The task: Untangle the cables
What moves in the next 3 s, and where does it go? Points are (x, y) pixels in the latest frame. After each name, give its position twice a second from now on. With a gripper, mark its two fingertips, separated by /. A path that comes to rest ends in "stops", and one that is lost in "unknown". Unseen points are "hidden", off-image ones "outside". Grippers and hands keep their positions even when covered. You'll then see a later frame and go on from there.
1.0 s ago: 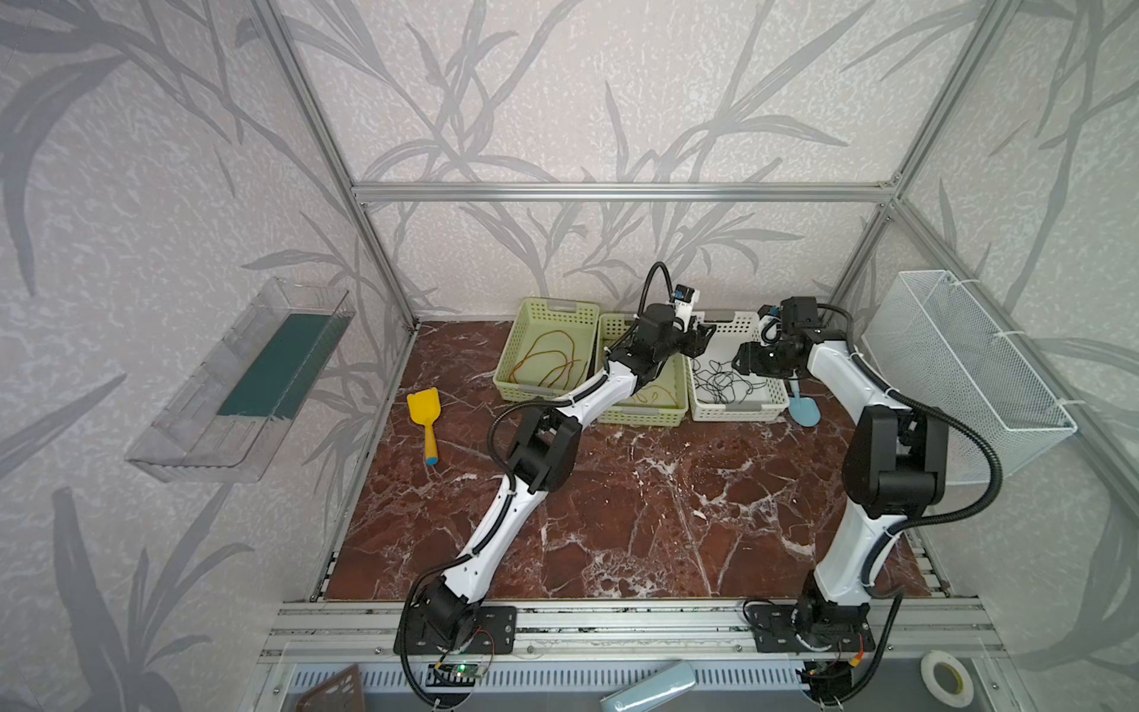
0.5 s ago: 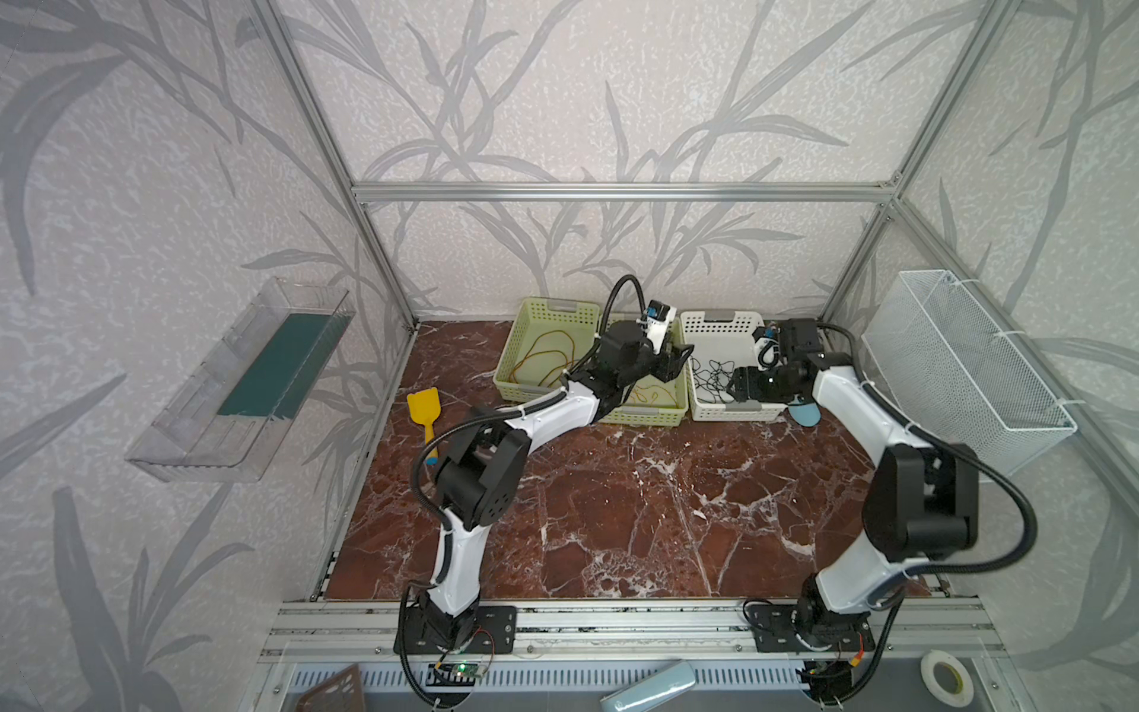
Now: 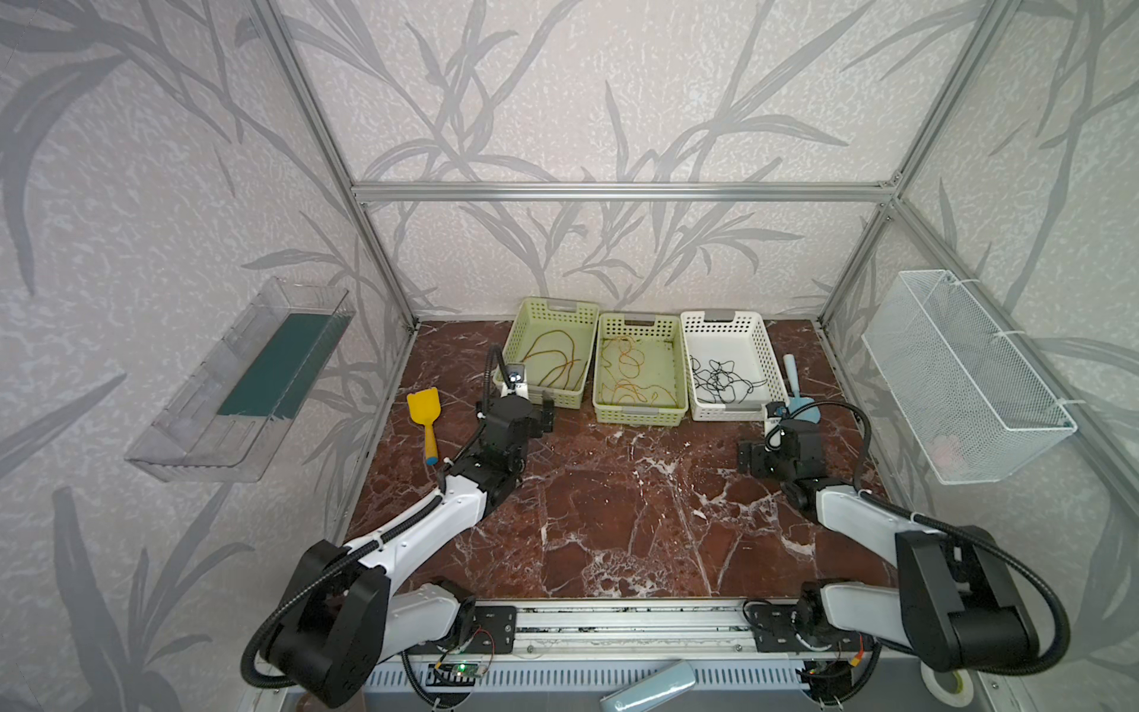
robot's left gripper: (497, 390)/(542, 393) (443, 434)/(487, 430) (442, 420)/(485, 414) stops
robot's right gripper: (739, 445)/(781, 443) (728, 425)/(768, 419) stops

